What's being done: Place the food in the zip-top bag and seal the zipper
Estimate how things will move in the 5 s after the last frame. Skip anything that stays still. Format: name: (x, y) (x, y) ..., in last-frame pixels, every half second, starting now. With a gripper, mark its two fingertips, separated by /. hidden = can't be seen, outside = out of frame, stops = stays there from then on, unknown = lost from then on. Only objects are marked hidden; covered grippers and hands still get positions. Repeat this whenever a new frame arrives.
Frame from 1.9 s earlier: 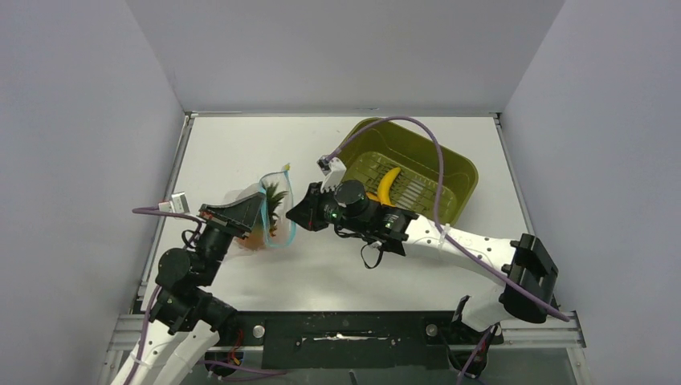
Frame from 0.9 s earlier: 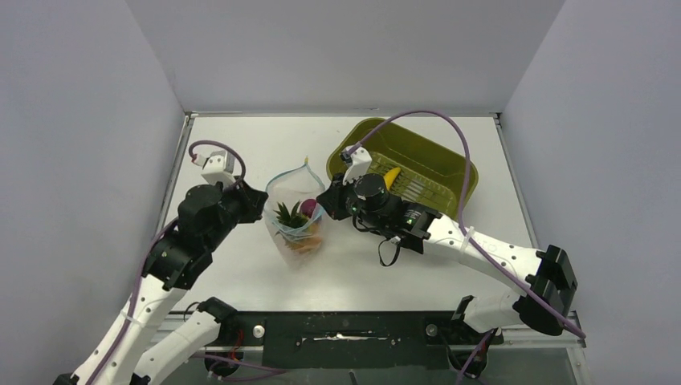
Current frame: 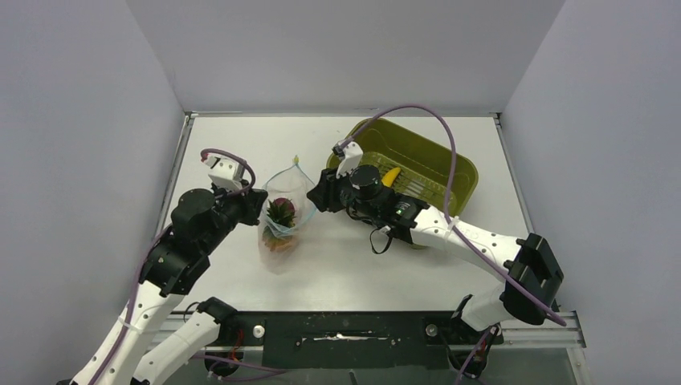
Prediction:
clear zip-top bag: (286, 216) (290, 219) (294, 222) (298, 225) (299, 227) (299, 227) (300, 225) (299, 223) (299, 225) (300, 229) (301, 233)
toy pineapple: (280, 227) (282, 228) (284, 230) (286, 232) (287, 233) (287, 233) (289, 232) (291, 228) (291, 227) (292, 230) (293, 233)
purple toy onion: (282, 207) (289, 211) (296, 214) (303, 218) (307, 220) (310, 222) (312, 223) (314, 222) (316, 222) stops
yellow toy banana: (387, 188) hidden hidden hidden hidden hidden hidden (399, 197) stops
olive green plastic basket: (402, 175) (402, 177) (402, 179) (402, 181) (408, 184) (417, 186) stops
robot's left gripper: (264, 191)/(266, 192) (278, 198)/(281, 199) (283, 203)/(285, 204) (282, 206)/(285, 207) (282, 207)/(284, 208) (281, 206)/(283, 208) (286, 204)/(288, 205) (284, 194)/(286, 196) (281, 196)/(283, 197) (287, 202)/(289, 204) (285, 206)/(287, 208)
robot's right gripper: (309, 194)/(318, 190) (339, 175)/(357, 168) (373, 179)/(392, 169) (378, 200)/(395, 184) (377, 215)/(389, 201) (374, 208)/(379, 206) (370, 197)/(379, 198) (376, 176)/(395, 181) (416, 162)/(432, 177) (418, 170)/(430, 187) (413, 172)/(422, 187)

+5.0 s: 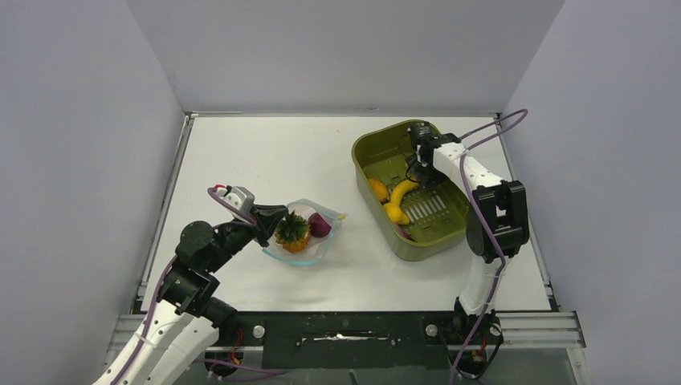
clear zip-top bag: (301, 233) (300, 235) (300, 236) (295, 230) (289, 221) (291, 213) (296, 226) (297, 230) (301, 233) (307, 233) (312, 231)
toy pineapple: (293, 233) (293, 234) (293, 235) (287, 234) (281, 228) (281, 220) (290, 231) (290, 236) (295, 239) (298, 237) (301, 235)
purple toy onion: (319, 225) (319, 229) (318, 228) (313, 228) (304, 222) (302, 211) (313, 225) (313, 232) (314, 233) hidden hidden
yellow toy banana: (401, 195) (401, 195) (400, 194) (407, 190) (416, 180) (414, 160) (364, 173) (307, 213) (300, 219) (304, 218) (308, 217)
robot's left gripper: (285, 206)/(287, 208) (284, 207)/(286, 209) (283, 209)/(285, 211) (278, 202)/(280, 204) (266, 185)/(268, 185) (267, 182)/(270, 182) (273, 194)/(275, 194) (276, 199)/(278, 199) (282, 202)/(284, 203) (286, 206)/(288, 207) (286, 207)/(288, 207)
robot's right gripper: (413, 171)/(422, 187) (414, 174)/(421, 188) (416, 177)/(420, 184) (416, 176)/(421, 183) (434, 158)/(439, 165) (425, 139)/(433, 143) (365, 161)/(370, 158) (300, 210)/(302, 200) (293, 215)/(296, 204) (303, 224)/(307, 214) (304, 219)/(308, 210)

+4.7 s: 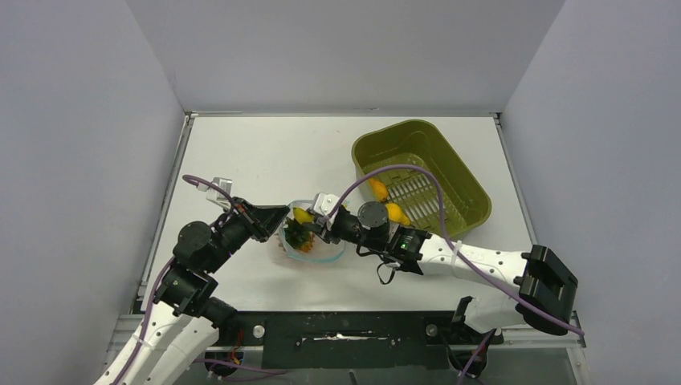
yellow toy banana: (305, 218) (309, 216) (315, 226) (318, 233) stops
orange toy mango: (378, 189) (378, 189) (378, 189) (378, 189) (378, 189) (378, 189) (378, 189) (378, 189) (378, 189) hidden (388, 169)
yellow toy pear: (396, 214) (396, 214) (396, 214) (396, 214) (396, 214) (396, 214) (396, 214) (396, 214) (396, 214) (398, 212) (408, 204)
purple toy eggplant: hidden hidden hidden hidden (404, 231) (404, 231) (404, 231) (404, 231) (404, 231) (406, 228) (413, 220)
olive green plastic basket: (419, 189) (419, 189) (419, 189) (419, 189) (419, 189) (419, 189) (419, 189) (419, 189) (419, 189) (422, 188) (434, 183)
robot's right gripper: (303, 222)/(307, 212) (305, 216)/(311, 207) (307, 222)/(315, 209) (306, 225)/(319, 203) (346, 188)/(365, 173) (383, 183)/(403, 172) (412, 171)/(431, 166) (401, 177)/(419, 172) (386, 189)/(403, 183) (377, 204)/(390, 198) (399, 181)/(405, 179)

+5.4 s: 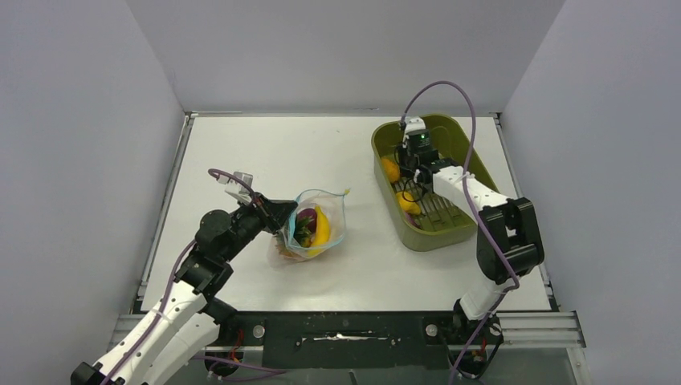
orange toy mango: (389, 169) (390, 171) (391, 171) (393, 171) (400, 162) (389, 154) (352, 170) (318, 205) (316, 208) (323, 228) (323, 229)
robot's right gripper: (404, 166)/(410, 165) (387, 162)/(405, 155) (381, 172)/(395, 166) (388, 172)/(403, 167) (403, 158)/(420, 153) (391, 163)/(409, 154) (351, 180)/(363, 163) (321, 216)/(327, 195) (319, 221)/(326, 200) (316, 222)/(326, 195) (324, 215)/(337, 190)

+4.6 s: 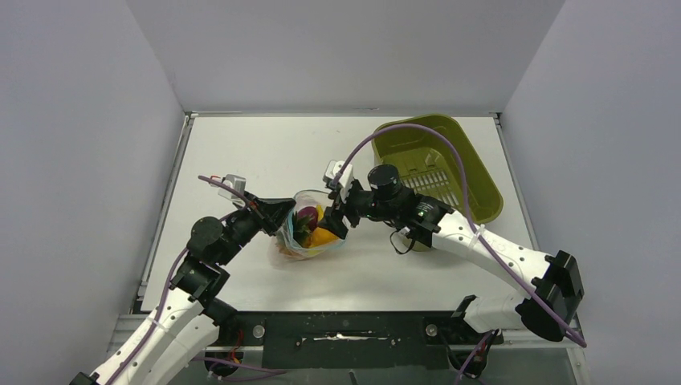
yellow toy banana: (321, 231) (321, 234) (321, 237) (320, 241) (319, 244) stops
yellow toy pear: hidden hidden (410, 205) (410, 205) (406, 200) (401, 194) (397, 189) (396, 187) (396, 187) (391, 188) (382, 192)
purple toy eggplant: hidden hidden (412, 218) (411, 218) (407, 214) (400, 207) (395, 204) (394, 203) (394, 203) (393, 207) (392, 214)
olive green plastic basket: (435, 182) (435, 182) (435, 182) (435, 182) (434, 179) (430, 175) (427, 172) (426, 172) (426, 172) (418, 171) (406, 171)
robot's left gripper: (292, 199)/(294, 199) (292, 199)/(293, 200) (290, 201)/(292, 201) (289, 205)/(291, 205) (287, 210)/(288, 211) stops
robot's right gripper: (317, 224)/(327, 197) (335, 206)/(351, 185) (383, 193)/(404, 183) (397, 195)/(415, 191) (391, 193)/(399, 191) (383, 183)/(387, 183) (375, 171)/(387, 173) (408, 172)/(430, 189) (433, 200)/(450, 223) (434, 214)/(443, 228) (436, 213)/(439, 217)

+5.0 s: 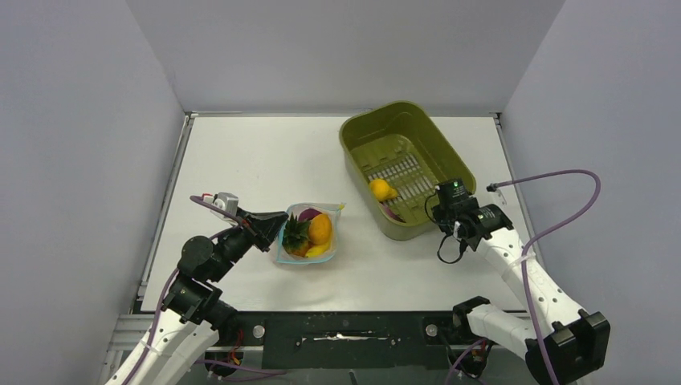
yellow toy pear: (382, 190) (381, 205) (383, 209) (383, 208) (385, 200) (398, 189) (407, 186) (385, 195) (371, 199) stops
purple toy eggplant: (392, 213) (403, 230) (413, 230) (413, 229) (416, 219) (429, 206) (433, 197) (429, 203) (427, 213) (429, 222) hidden
olive green plastic basket: (406, 170) (395, 184) (393, 188) (392, 187) (394, 178) (406, 166) (411, 164) (411, 167) (412, 171) (416, 178) (418, 182)
robot's right gripper: (436, 212)/(439, 217) (446, 211)/(449, 215) (454, 196)/(465, 204) (454, 195)/(468, 203) (457, 175)/(461, 176) (478, 153)/(483, 154) (480, 138)/(485, 138) (477, 147)/(482, 146) (480, 154)/(485, 154) (484, 171)/(489, 172) (482, 179)/(499, 185)

